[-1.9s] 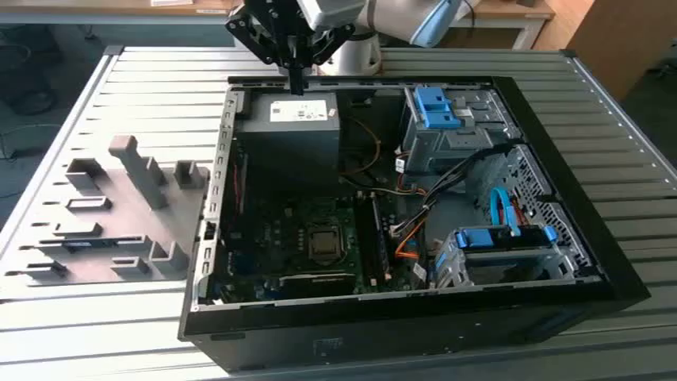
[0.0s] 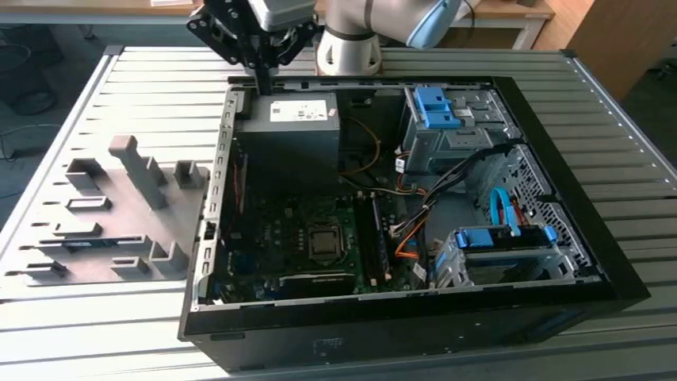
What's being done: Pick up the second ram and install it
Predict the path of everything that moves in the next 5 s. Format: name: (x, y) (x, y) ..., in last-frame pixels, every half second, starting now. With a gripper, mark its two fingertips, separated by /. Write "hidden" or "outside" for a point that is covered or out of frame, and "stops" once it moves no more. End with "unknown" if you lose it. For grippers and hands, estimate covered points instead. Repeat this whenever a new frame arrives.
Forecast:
gripper: (279, 92)/(279, 92) (267, 92)/(267, 92) (255, 93)/(255, 93) (242, 94)/(242, 94) (232, 94)/(231, 94) (222, 95)/(222, 95) (214, 95)/(214, 95) (206, 96)/(206, 96) (198, 98)/(198, 98) (188, 100)/(188, 100) (178, 102)/(178, 102)

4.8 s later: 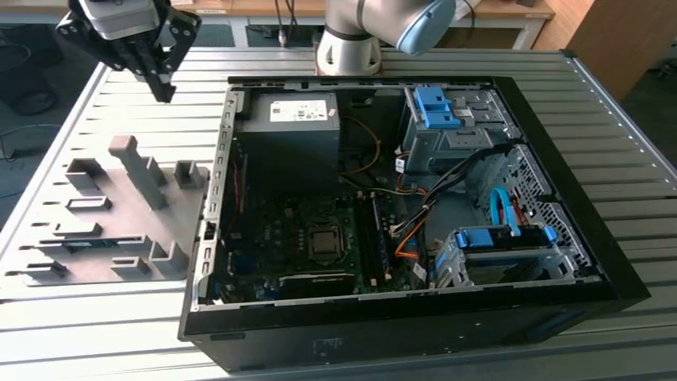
gripper: (182, 101)/(182, 101) (170, 103)/(170, 103) (160, 103)/(160, 103) (148, 105)/(148, 105) (137, 108)/(137, 108) (126, 113)/(126, 113) (115, 118)/(115, 118) (108, 124)/(108, 124) (105, 130)/(105, 130) (101, 134)/(101, 134) (97, 139)/(97, 139)

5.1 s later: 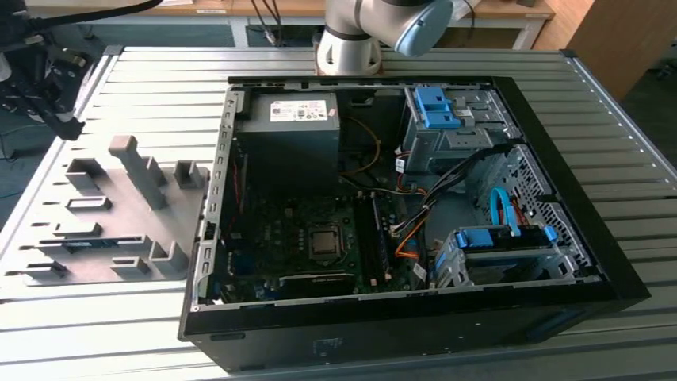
gripper: (96, 140)/(96, 140) (92, 146)/(92, 146) (91, 151)/(91, 151) (90, 155)/(90, 155) (90, 158)/(89, 158) (90, 162)/(90, 162) (90, 167)/(90, 167) (90, 171)/(90, 171) (90, 175)/(90, 175) (90, 178)/(90, 178) (90, 182)/(90, 182)

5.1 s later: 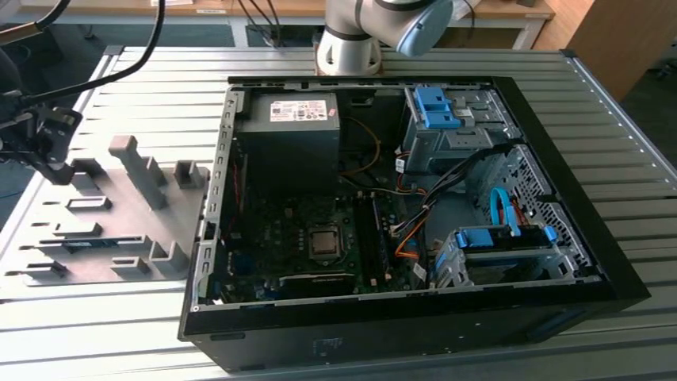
gripper: (90, 183)/(90, 183) (90, 188)/(90, 188) (92, 194)/(92, 194) (91, 198)/(91, 198) (89, 196)/(89, 196) (89, 196)/(88, 196) (87, 196)/(87, 196) (83, 197)/(83, 197) (84, 199)/(84, 199) (88, 203)/(88, 203) (92, 207)/(91, 207)

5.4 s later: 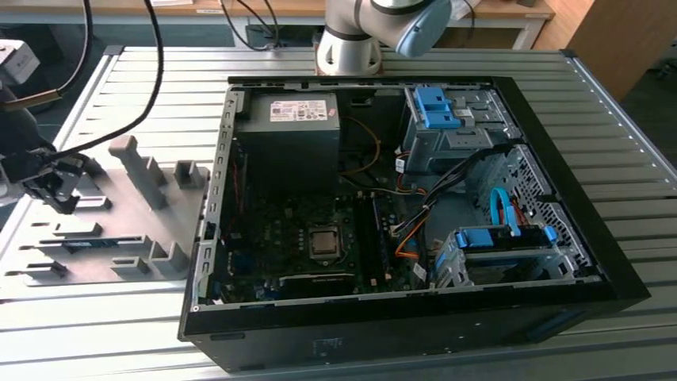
gripper: (94, 209)/(94, 209) (97, 212)/(96, 212) (99, 214)/(99, 214) (102, 217)/(101, 217) (104, 219)/(104, 219) (106, 221)/(106, 221) (108, 223)/(108, 223) (110, 224)/(109, 224) (111, 226)/(111, 226) stops

